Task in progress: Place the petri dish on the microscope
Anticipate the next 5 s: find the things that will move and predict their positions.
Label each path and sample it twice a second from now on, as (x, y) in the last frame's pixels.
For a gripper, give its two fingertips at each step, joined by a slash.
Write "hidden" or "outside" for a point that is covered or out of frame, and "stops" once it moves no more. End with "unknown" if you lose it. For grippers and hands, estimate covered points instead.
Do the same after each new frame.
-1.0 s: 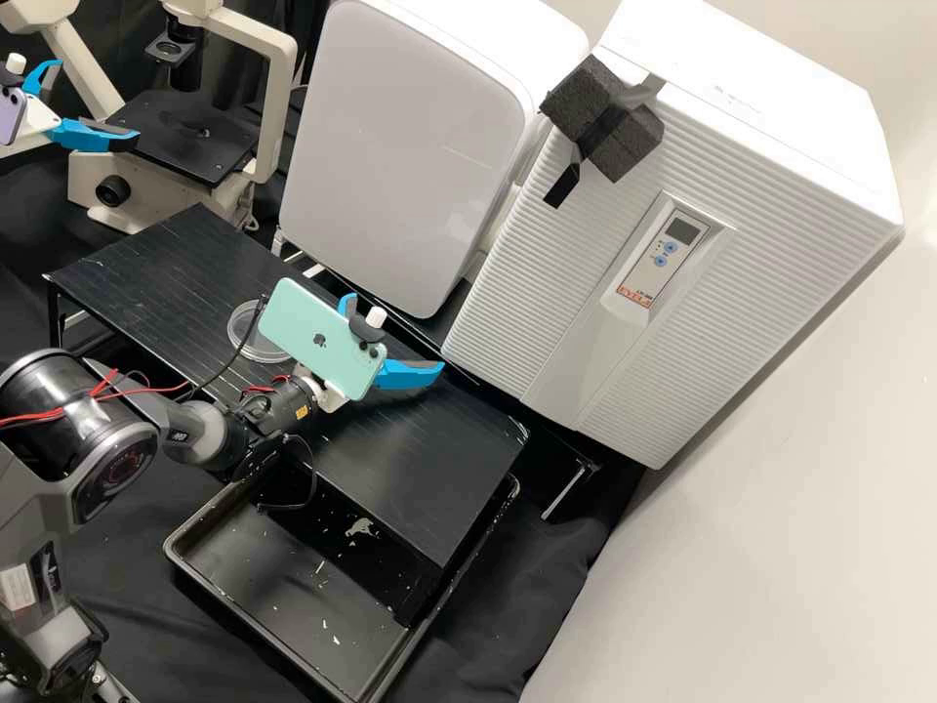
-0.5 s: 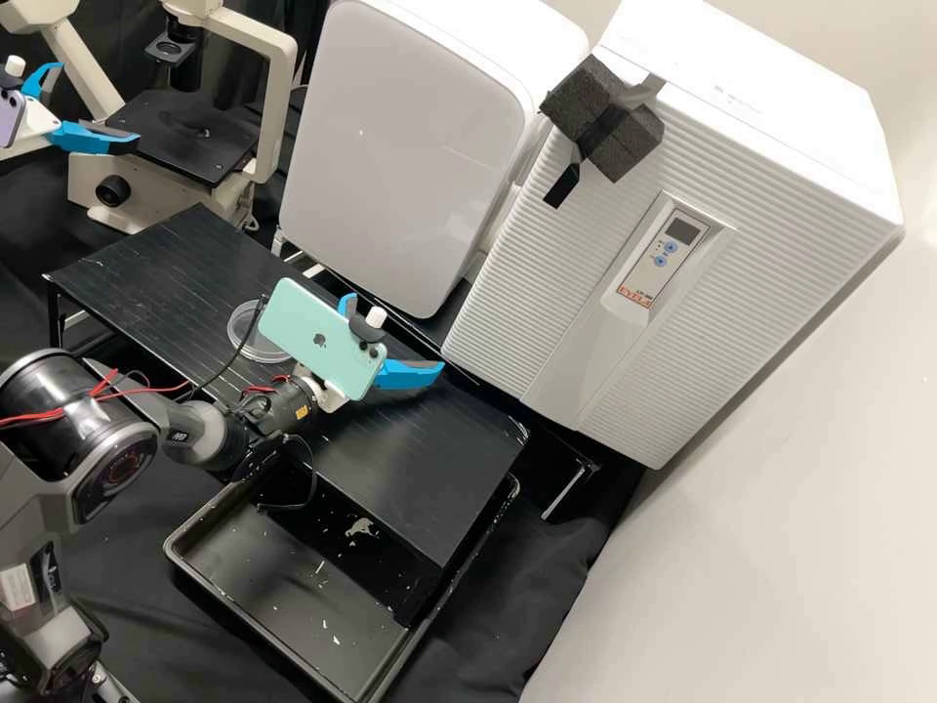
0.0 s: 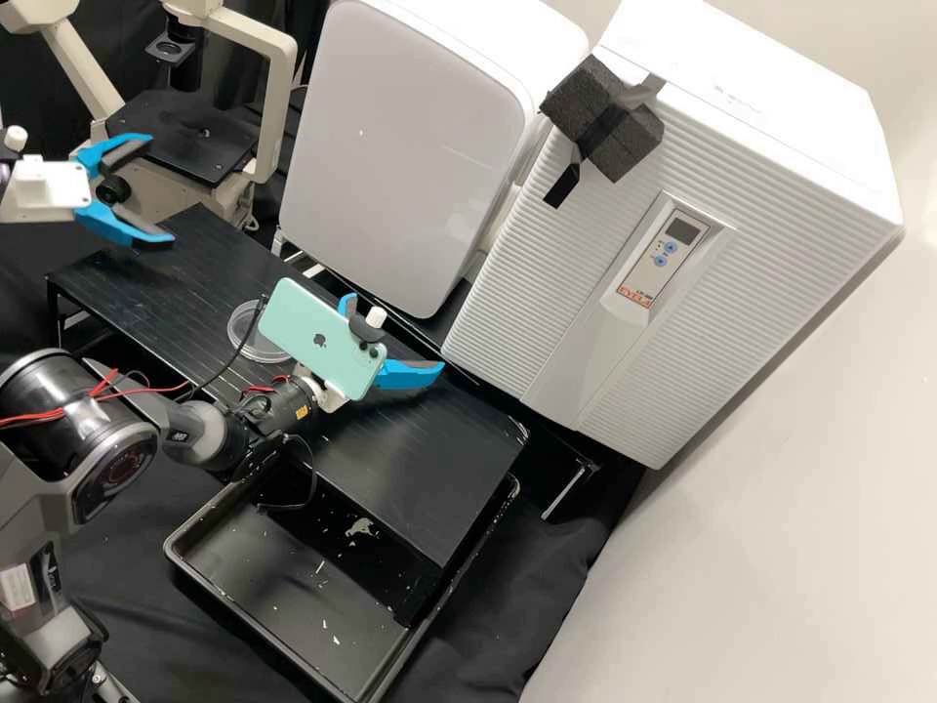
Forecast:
clear petri dish: (263, 331) (263, 331) (263, 331) (263, 331) (263, 331) (263, 331) (263, 330) (265, 326) (251, 292) (216, 227) (183, 163)
left gripper: (152, 138)/(174, 237) (221, 221)/(212, 318) (252, 265)/(230, 356) (275, 278)/(259, 365) (280, 287)/(263, 372) (281, 289)/(265, 372) (286, 293)/(274, 362) (287, 295)/(279, 354) (268, 262)/(259, 320) (219, 191)/(232, 249) (176, 129)/(208, 179)

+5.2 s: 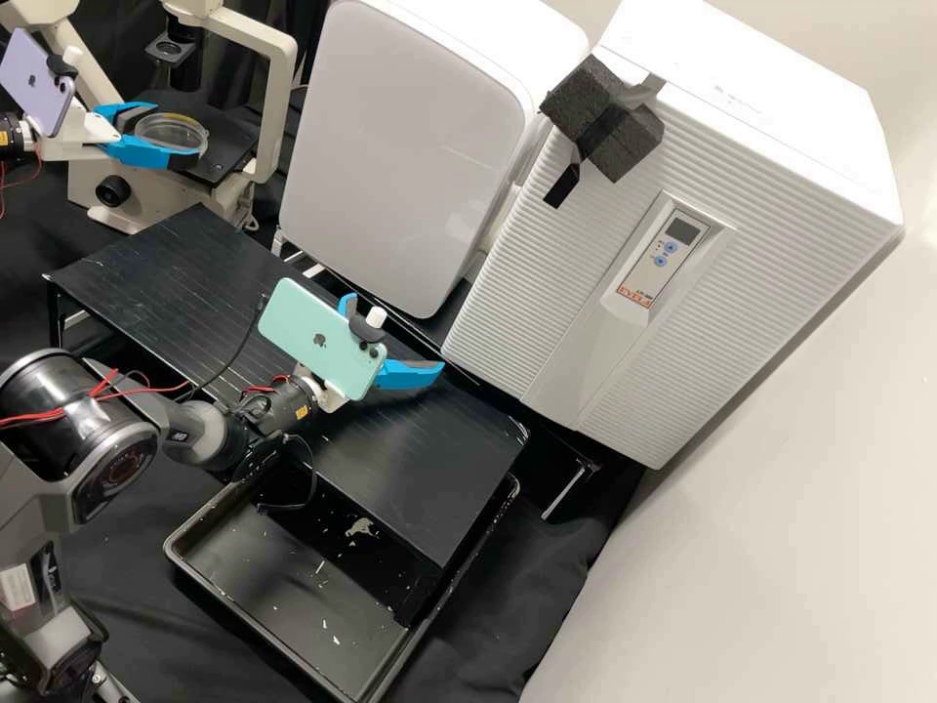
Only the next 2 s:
clear petri dish: (171, 138) (171, 118) (178, 117) stops
left gripper: (160, 105)/(199, 152) (158, 90)/(204, 132) (165, 90)/(211, 130) (166, 91)/(212, 133) (155, 88)/(212, 140)

